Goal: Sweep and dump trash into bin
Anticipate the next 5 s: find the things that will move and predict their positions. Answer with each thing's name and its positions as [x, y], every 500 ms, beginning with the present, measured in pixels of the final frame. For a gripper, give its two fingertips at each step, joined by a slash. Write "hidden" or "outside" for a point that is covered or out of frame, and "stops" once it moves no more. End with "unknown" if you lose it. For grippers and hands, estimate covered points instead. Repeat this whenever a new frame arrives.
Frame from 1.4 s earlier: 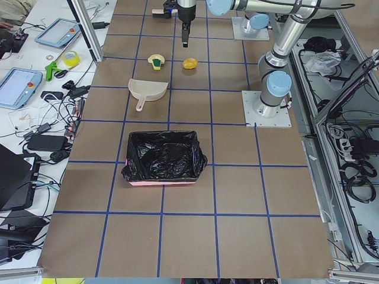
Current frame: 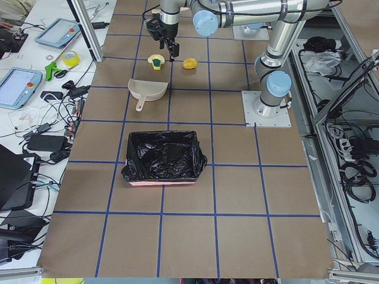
beige hand brush: [168, 12] [168, 12] [168, 12] [168, 12] [164, 12] [160, 11] [157, 14] [160, 32] [161, 48] [161, 59] [160, 65]
robot's left gripper: [171, 61]/[162, 50] [162, 70]/[147, 61] [157, 81]/[141, 75] [152, 93]/[137, 88] [148, 101]/[133, 96] [147, 104]/[133, 99] [143, 103]/[138, 102] stops
robot's right gripper: outside [175, 7]/outside [181, 14]/[180, 7] [182, 15]/[181, 10] [181, 13]/[181, 11] [176, 9]/[176, 7] [172, 15]/[172, 12] [174, 34]/[175, 31] [176, 51]/[177, 48] [175, 62]/[176, 59] [172, 73]/[173, 71]

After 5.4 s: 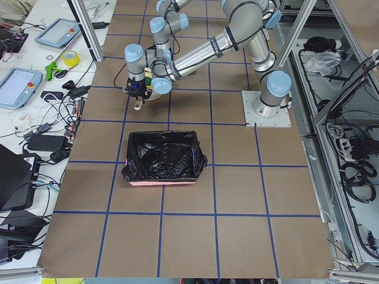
beige dustpan: [147, 91] [147, 91] [147, 90] [154, 88] [160, 85] [170, 83] [176, 83] stops
beige hand brush: [159, 70] [159, 71] [161, 71] [170, 57] [179, 44] [189, 38] [195, 42] [196, 48] [198, 54] [196, 57] [195, 59]
pale croissant: [150, 76] [149, 80] [149, 83] hidden hidden hidden hidden hidden hidden hidden hidden
robot's left gripper: [144, 103]/[138, 102] [143, 103]/[138, 102] [143, 102]/[138, 101] [144, 100]/[138, 99] [156, 96]/[151, 95] [171, 94]/[165, 94] [179, 94]/[173, 94] [181, 96]/[176, 95] [181, 97]/[175, 96] [177, 97]/[171, 97] [177, 97]/[172, 96]
robot's right gripper: [171, 78]/[172, 75] [171, 82]/[172, 79] [173, 78]/[173, 75] [177, 57]/[177, 54] [195, 40]/[195, 37] [209, 39]/[209, 36] [213, 45]/[213, 42] [215, 50]/[215, 47] [215, 60]/[216, 57] [214, 65]/[215, 62] [213, 65]/[214, 62]

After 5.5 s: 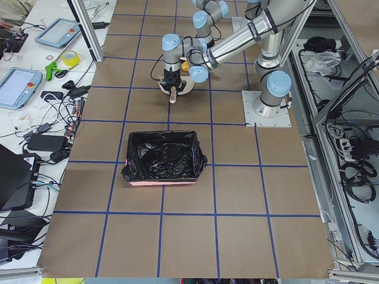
beige dustpan: [176, 86] [176, 86] [176, 86] [176, 86] [174, 84] [171, 82] [169, 78] [166, 73] [161, 73] [158, 74] [163, 85]
beige hand brush: [194, 62] [193, 66] [192, 71] [189, 77] [187, 73] [186, 65] [185, 54] [183, 29] [175, 20] [168, 13] [164, 12]
pale croissant: hidden hidden hidden hidden hidden hidden [162, 70] [159, 63] [155, 64] [151, 67] [154, 82]
orange-yellow bread roll: [188, 66] [185, 70] [183, 73] hidden hidden hidden hidden hidden hidden hidden hidden
robot's left gripper: [177, 97]/[171, 96] [177, 97]/[171, 97] [177, 97]/[171, 97] [177, 97]/[171, 97] [175, 96]/[170, 96] [171, 91]/[166, 90] [171, 90]/[165, 89] [168, 85]/[162, 85] [162, 81]/[157, 81] [160, 89]/[154, 89] [163, 102]/[156, 101]
robot's right gripper: [213, 66]/[214, 63] [211, 70]/[212, 67] [207, 76]/[208, 73] [204, 83]/[205, 80] [203, 84]/[204, 82] [205, 73]/[206, 70] [202, 53]/[202, 49] [200, 31]/[199, 28] [195, 17]/[195, 15] [183, 14]/[183, 12] [177, 13]/[177, 11]

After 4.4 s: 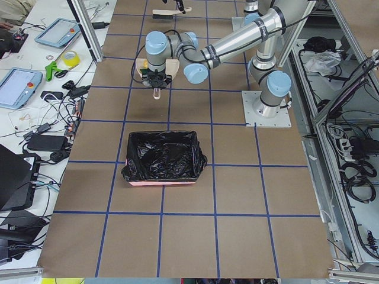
beige dustpan: [158, 72] [162, 83] [167, 97] [174, 113] [180, 128] [180, 140] [178, 152] [176, 162] [169, 163] [162, 163] [156, 164]
pale croissant: [151, 64] [153, 80] hidden hidden hidden hidden hidden hidden hidden hidden [170, 151]
orange-yellow bread roll: hidden hidden hidden hidden hidden hidden hidden [168, 153] [172, 151] [176, 150] [179, 148]
robot's left gripper: [161, 88]/[154, 88] [162, 99]/[155, 99] [170, 117]/[163, 116] [177, 134]/[170, 133] [174, 148]/[166, 145] [168, 164]/[161, 161] [162, 179]/[155, 175] [155, 178]/[148, 174] [144, 170]/[138, 166] [137, 164]/[132, 159] [135, 165]/[130, 159]
robot's right gripper: [185, 15]/[185, 13] [177, 13]/[177, 11] [178, 13]/[178, 11] [178, 13]/[178, 11] [178, 14]/[178, 11] [177, 14]/[177, 8] [177, 13]/[177, 6] [176, 11]/[177, 4] outside outside outside

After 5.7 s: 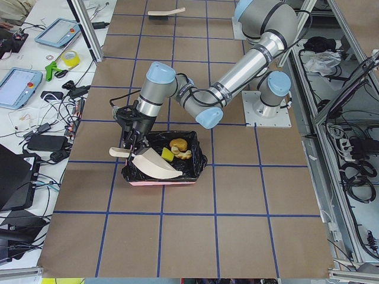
beige dustpan: [152, 163] [154, 140] [156, 117] [155, 96] [153, 84] [152, 83] [151, 84] [151, 86] [150, 87] stops
robot's left gripper: [130, 161]/[125, 156] [132, 140]/[127, 135] [137, 116]/[131, 112] [144, 100]/[137, 97] [145, 93]/[139, 92] [147, 94]/[141, 92] [147, 96]/[142, 95] [147, 98]/[142, 97] [146, 100]/[141, 99] [145, 100]/[139, 99] [143, 101]/[138, 100]

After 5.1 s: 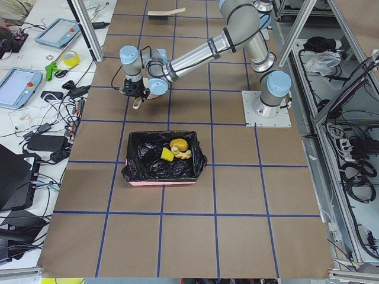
robot's left gripper: [143, 101]/[137, 100] [144, 101]/[138, 101] [144, 101]/[138, 101] [144, 101]/[139, 100] [147, 101]/[141, 100] [150, 98]/[134, 95] [149, 91]/[135, 84] [150, 82]/[141, 70] [158, 74]/[153, 61] [168, 63]/[167, 49] [171, 50]/[172, 38]

